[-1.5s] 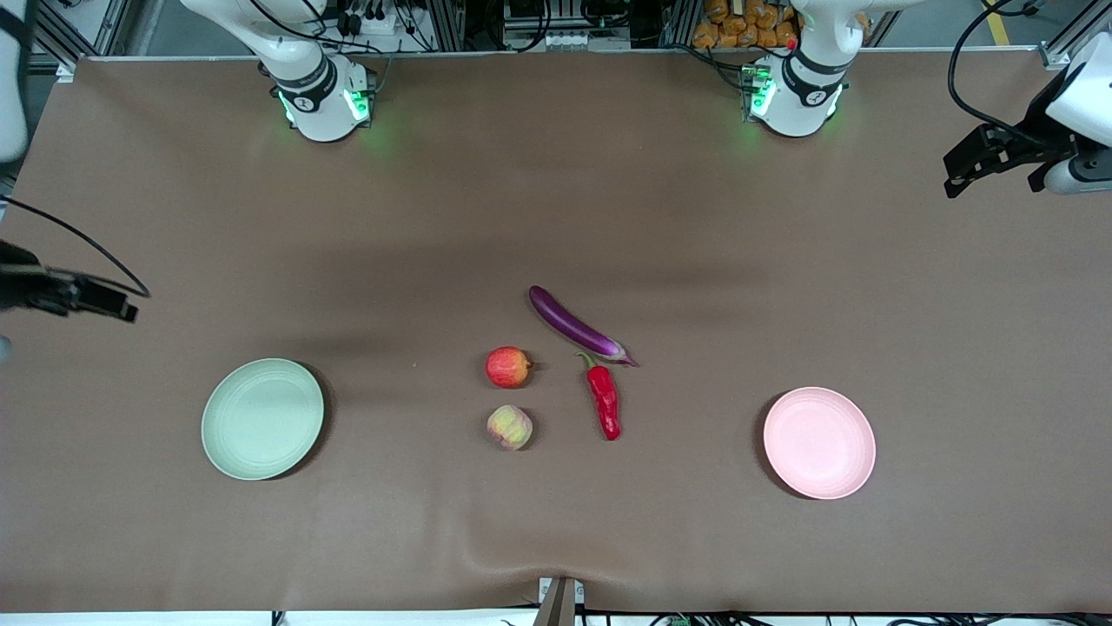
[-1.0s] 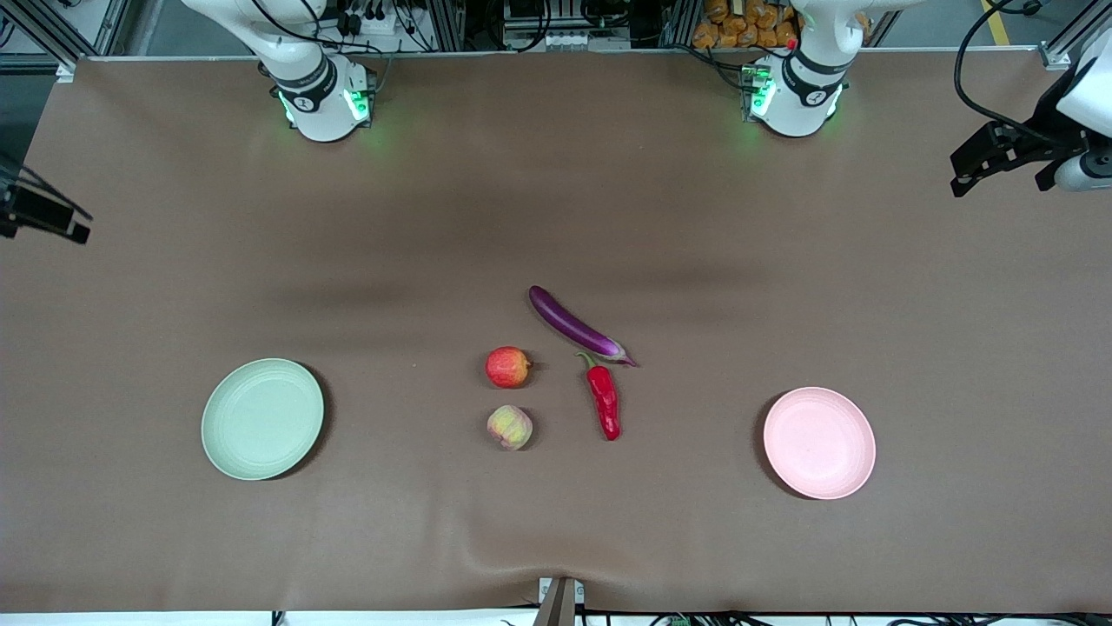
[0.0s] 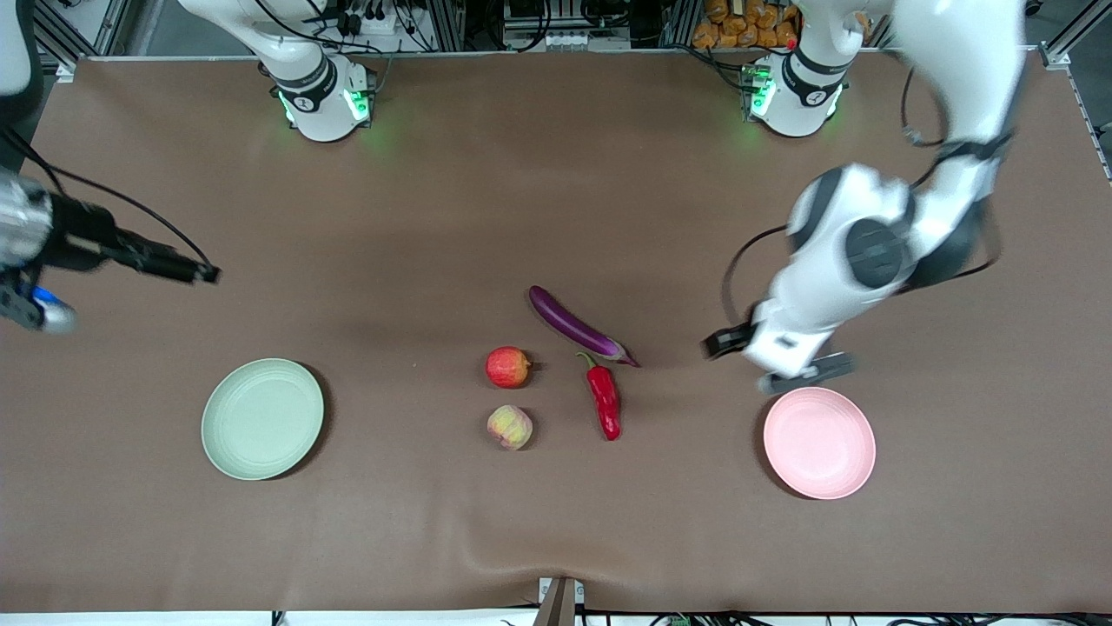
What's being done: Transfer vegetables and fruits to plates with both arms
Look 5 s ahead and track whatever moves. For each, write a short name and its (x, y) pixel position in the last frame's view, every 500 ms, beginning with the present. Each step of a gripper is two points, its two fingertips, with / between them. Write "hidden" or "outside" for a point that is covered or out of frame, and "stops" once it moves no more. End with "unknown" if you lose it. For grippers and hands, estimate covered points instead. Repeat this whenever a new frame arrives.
red chili pepper: (603, 398) (603, 398) (603, 398) (630, 412) (744, 429) (835, 430) (844, 433) stops
pale yellow-pink peach: (509, 426) (509, 426) (509, 426) (509, 426) (509, 426) (509, 426) (512, 429) (514, 434) (449, 441) (285, 434) (234, 420)
robot's left gripper: (715, 354)/(765, 340) (619, 392)/(657, 378) (600, 412)/(631, 399) (599, 410)/(613, 404) (744, 442)/(761, 437) (828, 436)/(845, 434) (835, 437)/(858, 433) (805, 437)/(853, 426) (684, 398)/(718, 365) (581, 349)/(602, 309) (556, 337)/(575, 298)
robot's right gripper: (175, 255)/(217, 275) (279, 307)/(294, 348) (406, 335)/(423, 383) (452, 368)/(467, 417) (477, 399)/(490, 446) (504, 395)/(522, 437) (497, 413)/(516, 452) (501, 426)/(515, 456) (440, 434)/(455, 468) (263, 431)/(285, 459) (218, 418)/(244, 437)

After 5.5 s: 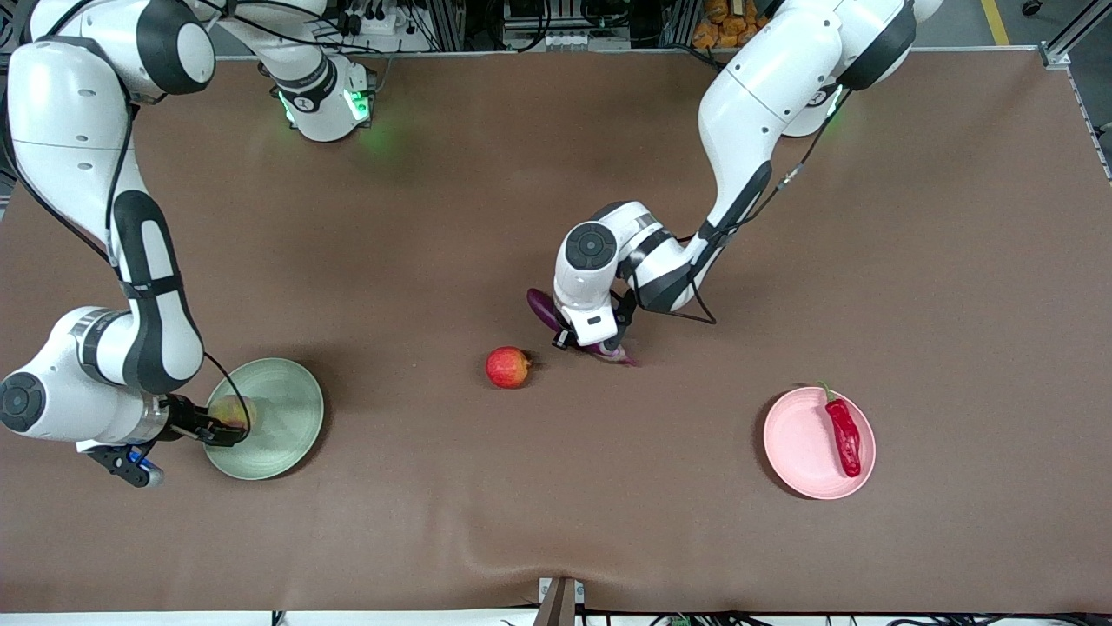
purple eggplant: (575, 327) (628, 353) (763, 386) (827, 405) (820, 425) (815, 434) stops
red pomegranate: (507, 367) (507, 367) (507, 367) (507, 367) (507, 367) (507, 367) (497, 377) (416, 391) (299, 401) (261, 405) (269, 410)
robot's left gripper: (565, 342)/(574, 323) (615, 365)/(626, 350) (747, 388)/(765, 377) (819, 405)/(837, 398) (808, 427)/(825, 420) (803, 436)/(826, 426) (827, 437)/(876, 414) (861, 349)/(919, 326) (928, 254)/(1003, 243) (945, 231)/(1021, 221) (954, 231)/(1029, 219)
robot's right gripper: (209, 412)/(240, 431) (229, 384)/(265, 410) (366, 366)/(393, 407) (480, 354)/(498, 399) (504, 350)/(519, 393) (498, 347)/(513, 390) (501, 355)/(514, 391) (415, 379)/(431, 420) (279, 394)/(304, 426) (255, 401)/(283, 424) (232, 404)/(270, 426)

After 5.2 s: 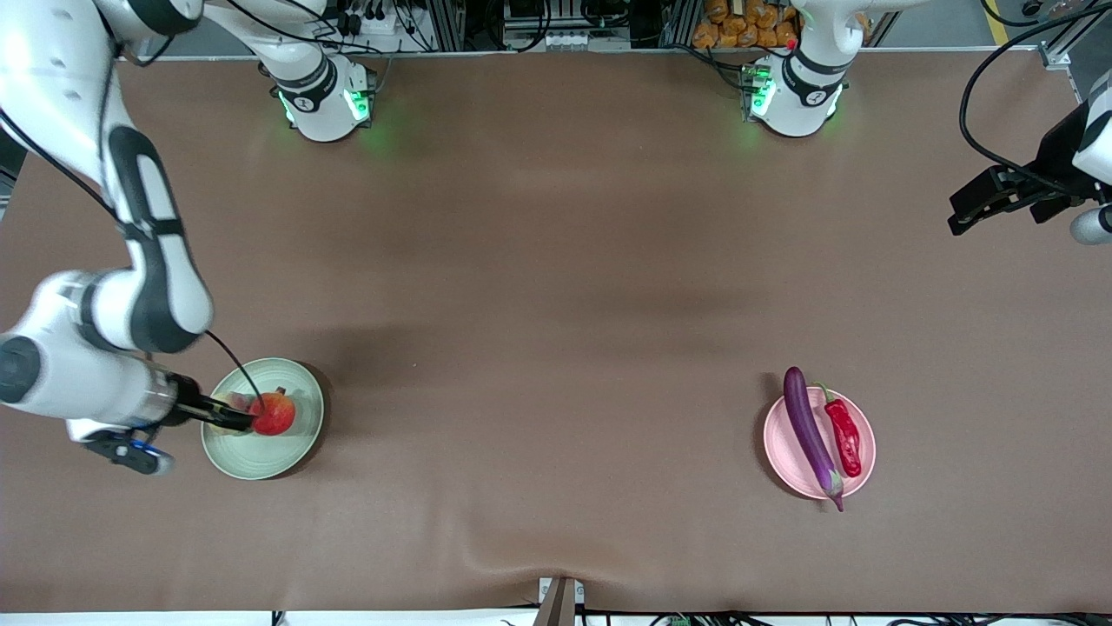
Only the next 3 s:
robot's right gripper: (207, 402)/(250, 420) (131, 339)/(189, 346) (71, 247)/(137, 251) (59, 225)/(124, 227) (51, 224)/(117, 223) (31, 218)/(97, 219) (34, 217)/(100, 218)

